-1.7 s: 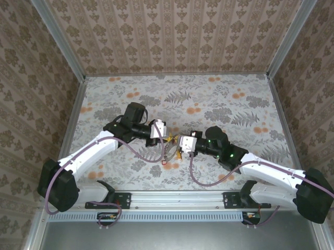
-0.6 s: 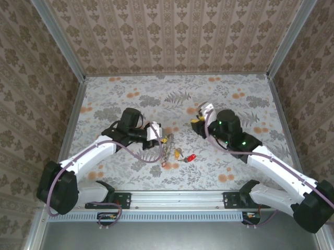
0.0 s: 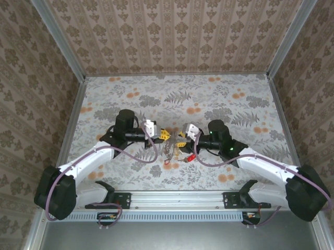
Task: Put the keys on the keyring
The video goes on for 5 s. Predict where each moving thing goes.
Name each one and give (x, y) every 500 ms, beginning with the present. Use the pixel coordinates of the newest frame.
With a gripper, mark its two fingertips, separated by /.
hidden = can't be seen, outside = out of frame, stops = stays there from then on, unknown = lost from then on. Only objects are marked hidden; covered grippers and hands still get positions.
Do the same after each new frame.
large metal keyring with tagged keys: (171, 145) (171, 147) (172, 148) (172, 148) (174, 149) (174, 149) (173, 149) (172, 148) (173, 148) (175, 146) (183, 140)
robot's left gripper: (169, 136)/(169, 137) (169, 136)/(169, 137) (170, 138)/(170, 138) (170, 136)/(170, 141) (172, 138)/(172, 142) (173, 138)/(173, 141) (172, 139)/(172, 139) (173, 137)/(173, 137) (173, 136)/(173, 136) (173, 135)/(173, 136) (168, 125)/(170, 142)
robot's right gripper: (176, 144)/(179, 135) (171, 140)/(171, 136) (171, 139)/(171, 139) (174, 140)/(174, 139) (176, 140)/(176, 140) (175, 140)/(175, 139) (176, 142)/(177, 137) (174, 138)/(174, 137) (175, 140)/(175, 136) (175, 137)/(175, 136) (188, 134)/(188, 134)

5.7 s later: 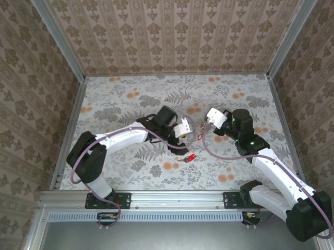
large metal keyring with tagged keys: (204, 124) (217, 115) (222, 111) (226, 112) (231, 113) (231, 115) (232, 115) (231, 115) (230, 114) (229, 114) (215, 131)
key with red tag: (188, 158) (188, 158) (188, 158) (188, 159) (187, 159) (185, 159) (185, 159) (185, 159) (185, 159) (184, 159) (180, 154)
robot's left gripper: (185, 138)/(188, 151) (187, 147)/(193, 157) (193, 149)/(200, 156) (185, 153)/(191, 157) (182, 156)/(187, 160) (182, 157)/(186, 160) (181, 156)/(187, 159) (182, 155)/(187, 159) (181, 158)/(185, 160) (183, 158)/(183, 159) (178, 145)/(178, 145)
robot's right gripper: (211, 115)/(212, 114) (225, 106)/(225, 106) (230, 105)/(230, 105) (239, 105)/(239, 105) (240, 106)/(240, 106) (239, 106)/(239, 106) (239, 106)/(239, 106) (238, 106)/(238, 106) (238, 106)/(238, 106) (238, 107)/(238, 107) (228, 119)/(229, 119)

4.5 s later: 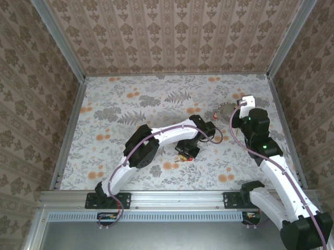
large metal keyring with tagged keys: (229, 114) (215, 131) (202, 148) (190, 158) (182, 159) (180, 158) (180, 156) (184, 154) (186, 150) (182, 148) (180, 147)
key with red tag: (184, 159) (180, 154) (176, 148) (174, 146) (176, 148) (177, 148) (176, 147) (177, 145) (177, 143) (177, 140) (176, 139)
robot's left gripper: (183, 158)/(183, 159) (178, 145)/(178, 145) (171, 140)/(171, 140) (175, 143)/(175, 143) (176, 146)/(176, 146) (177, 145)/(177, 146) (177, 146)/(177, 146) (178, 143)/(178, 144) (179, 140)/(179, 144) (178, 134)/(178, 140) (179, 133)/(179, 138)
robot's right gripper: (238, 107)/(238, 107) (228, 119)/(228, 119) (206, 139)/(206, 139) (190, 153)/(190, 153) (182, 151)/(182, 151) (181, 150)/(181, 150) (182, 147)/(182, 146) (183, 142)/(183, 142) (183, 141)/(183, 140) (183, 137)/(183, 137) (183, 137)/(183, 137)

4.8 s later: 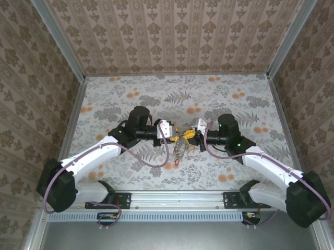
large metal keyring with tagged keys: (180, 147) (180, 148) (179, 149) (178, 148) (176, 146) (177, 143) (176, 141) (176, 141) (175, 142) (174, 144) (176, 146)
robot's left gripper: (178, 132)/(178, 137) (179, 136)/(179, 139) (179, 138)/(179, 138) (178, 137)/(178, 137) (178, 136)/(178, 136) (176, 131)/(177, 135) (176, 130)/(176, 133) (176, 129)/(176, 130) (172, 130)/(173, 132) (173, 132)/(173, 136) (174, 135)/(174, 136)
robot's right gripper: (183, 136)/(183, 136) (182, 137)/(182, 137) (183, 141)/(183, 139) (182, 140)/(182, 139) (179, 137)/(180, 137) (179, 134)/(179, 134) (179, 131)/(179, 131) (178, 129)/(178, 129) (177, 132)/(177, 131) (177, 134)/(177, 134) (176, 136)/(176, 135)

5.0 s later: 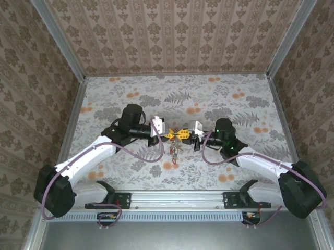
robot's right gripper: (176, 136)/(176, 135) (178, 137)/(179, 131) (178, 140)/(178, 134) (177, 140)/(177, 135) (176, 137)/(176, 137) (176, 133)/(176, 132) (176, 132)/(176, 131) (178, 138)/(178, 132) (177, 138)/(178, 134) (175, 134)/(175, 134) (174, 129)/(174, 128)

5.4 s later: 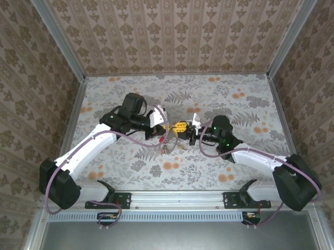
large metal keyring with tagged keys: (171, 140) (170, 143) (171, 145) (174, 145) (177, 146) (176, 147) (176, 147) (176, 146) (172, 155) (166, 166) (162, 175)
key with red tag: (163, 137) (167, 140) (169, 144) (170, 149) (175, 153) (173, 155) (174, 153) (174, 152) (172, 160) (169, 171) (167, 180)
robot's left gripper: (170, 129)/(170, 130) (170, 133)/(170, 134) (170, 133)/(170, 133) (170, 135)/(170, 135) (171, 136)/(171, 137) (172, 138)/(172, 138) (170, 140)/(170, 140) (168, 144)/(168, 144) (171, 140)/(171, 143) (165, 139)/(166, 141) (139, 124)/(143, 125)
robot's right gripper: (172, 129)/(173, 128) (173, 136)/(174, 132) (173, 135)/(173, 135) (174, 137)/(175, 131) (176, 142)/(176, 136) (175, 140)/(175, 139) (176, 141)/(176, 141) (176, 137)/(176, 137) (174, 130)/(174, 130) (178, 138)/(179, 134) (175, 162)/(174, 152)

